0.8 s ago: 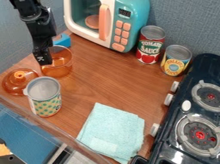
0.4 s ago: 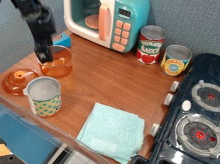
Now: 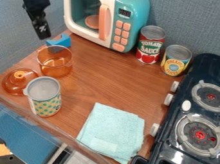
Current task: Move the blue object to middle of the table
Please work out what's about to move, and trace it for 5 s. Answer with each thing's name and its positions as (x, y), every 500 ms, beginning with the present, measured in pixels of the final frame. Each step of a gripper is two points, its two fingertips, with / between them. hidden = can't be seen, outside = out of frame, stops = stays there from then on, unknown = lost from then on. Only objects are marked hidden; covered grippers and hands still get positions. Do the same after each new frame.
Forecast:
blue arch block: (59, 43) (59, 43) (59, 43) (59, 43) (59, 43) (59, 43) (58, 44) (61, 36) (77, 48) (95, 66) (103, 82)
black robot gripper: (45, 38)/(43, 33) (57, 39)/(47, 32) (62, 41)/(47, 32) (58, 44)/(42, 36) (56, 47)/(40, 39) (57, 49)/(41, 42) (55, 51)/(42, 46) (55, 45)/(46, 39) (68, 57)/(61, 51) (83, 75)/(79, 68) (90, 91)/(88, 85)

